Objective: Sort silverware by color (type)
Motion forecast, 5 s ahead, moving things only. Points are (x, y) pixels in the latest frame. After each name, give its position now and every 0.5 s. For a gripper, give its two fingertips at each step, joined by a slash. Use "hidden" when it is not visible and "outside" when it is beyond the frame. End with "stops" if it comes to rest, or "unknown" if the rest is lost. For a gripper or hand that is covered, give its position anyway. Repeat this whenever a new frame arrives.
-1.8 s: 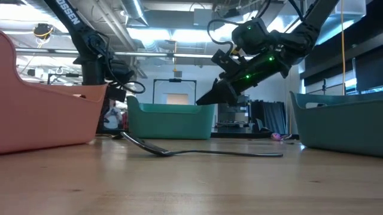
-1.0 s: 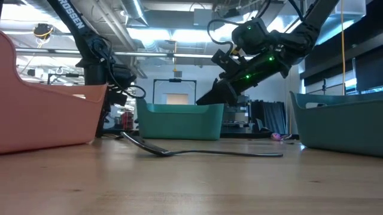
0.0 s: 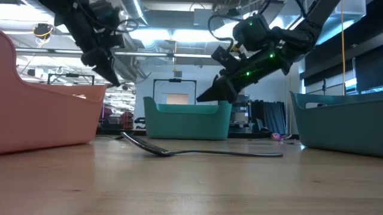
copper utensil: (109, 89) (135, 86) (161, 83) (182, 81) hidden hidden hidden hidden hidden hidden hidden
robot's left gripper: (119, 85)/(119, 85) (145, 62)/(145, 62) (173, 52)/(174, 52) (200, 79)/(200, 79) (194, 110)/(194, 110) (189, 118)/(190, 119) (188, 79)/(190, 80) (178, 60)/(179, 58) (174, 37)/(173, 33) (125, 6)/outside outside
robot's right gripper: (198, 99)/(198, 99) (216, 90)/(216, 90) (228, 94)/(228, 94) (229, 98)/(229, 97) (230, 99)/(230, 99) (231, 99)/(230, 99) (230, 98)/(230, 98) (228, 96)/(228, 95) (228, 76)/(228, 76) (234, 53)/(233, 54) (248, 69)/(247, 69)

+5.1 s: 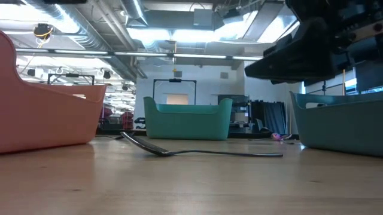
robot's left gripper: outside outside outside outside outside outside outside outside outside outside (145, 1)/(146, 0)
robot's right gripper: (248, 73)/(247, 74) (247, 75)/(245, 75) (248, 74)/(246, 75) (251, 76)/(249, 76) (251, 75)/(249, 76) (250, 74)/(249, 74) (250, 73)/(249, 74) (250, 73)/(248, 74) (250, 71)/(249, 73) outside/(223, 23) outside

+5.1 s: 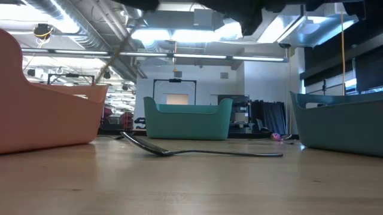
copper fork: (127, 38) (148, 40) (164, 43) (185, 53) (197, 75) (201, 95) (196, 105) hidden hidden hidden hidden
robot's left gripper: (155, 9)/(156, 9) (169, 14)/(170, 13) (172, 27)/(175, 26) (119, 21)/(121, 23) (103, 33)/(108, 33) (100, 61)/(106, 58) (103, 63)/(110, 61) (102, 66)/(109, 64) (112, 73)/(116, 70) (106, 41)/(101, 30) (105, 43)/(101, 33)
robot's right gripper: outside outside outside (189, 29)/(189, 29) (195, 54)/(195, 54) (196, 87)/(196, 87) (191, 95)/(191, 95) (193, 87)/(196, 86) (189, 71)/(188, 73) (197, 91)/(193, 95) (188, 148)/(186, 145)

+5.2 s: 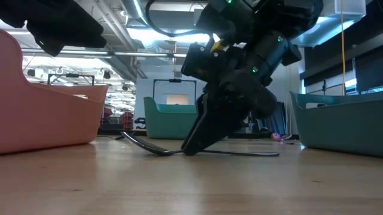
dark metal fork: (197, 150) (203, 147) (222, 115) (277, 52) (344, 71) hidden hidden hidden hidden hidden hidden
robot's left gripper: (107, 44)/(103, 33) (106, 43)/(102, 32) (106, 42)/(102, 31) (105, 41)/(101, 29) (107, 37)/(103, 24) (113, 37)/(110, 25) (113, 38)/(111, 25) (121, 43)/(119, 31) (122, 46)/(120, 35) stops
robot's right gripper: (188, 160)/(186, 157) (191, 164)/(190, 163) (198, 104)/(198, 104) (271, 46)/(271, 46) (338, 68)/(338, 68) (362, 122)/(362, 122) (361, 111)/(363, 107) outside/(369, 6) outside outside outside

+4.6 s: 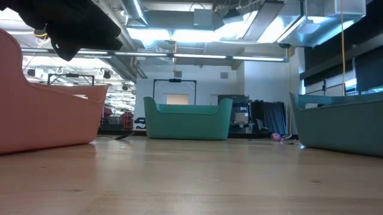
dark metal spoon: hidden hidden hidden hidden (343, 36) (339, 74) (350, 109) hidden hidden hidden hidden
robot's left gripper: (122, 46)/(120, 35) (122, 46)/(120, 35) (122, 46)/(120, 35) (121, 46)/(119, 34) (121, 46)/(119, 34) (121, 46)/(119, 34) (121, 46)/(119, 35) (122, 46)/(119, 35) (137, 52)/(136, 46) (170, 41)/(172, 37) (136, 75)/(139, 76)
robot's right gripper: outside outside outside outside (330, 28)/(330, 28) (332, 81)/(332, 81) (350, 117)/(350, 117) (346, 111)/(348, 108) (280, 71)/(284, 71) (243, 73)/(246, 70) (227, 108)/(227, 103)

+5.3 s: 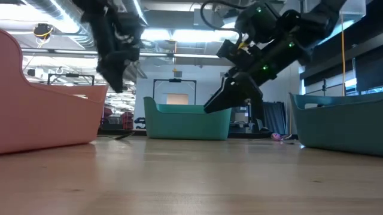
pink plastic bin: (48, 109) (47, 110) (46, 110) (46, 110) (45, 111) (42, 113) stops
dark metal fork: (108, 137) (108, 137) (108, 137) (108, 137) (109, 133) (127, 100) (167, 45) (200, 61) (220, 54) (273, 42) (316, 33)
robot's left gripper: (119, 93)/(121, 92) (106, 115)/(106, 115) (99, 133)/(98, 133) (103, 138)/(101, 138) (101, 138)/(101, 138) (122, 102)/(122, 102) (169, 33)/(169, 33) (205, 58)/(205, 58) (224, 51)/(225, 50) (226, 49)/(232, 47) (231, 48)/(239, 43)
robot's right gripper: (205, 111)/(205, 108) (192, 121)/(192, 118) (192, 121)/(192, 118) (192, 120)/(192, 118) (192, 120)/(192, 118) (195, 112)/(196, 110) (209, 69)/(211, 68) (222, 9)/(222, 20) (212, 31)/(214, 35) (229, 26)/(229, 26) (311, 40)/(311, 40)

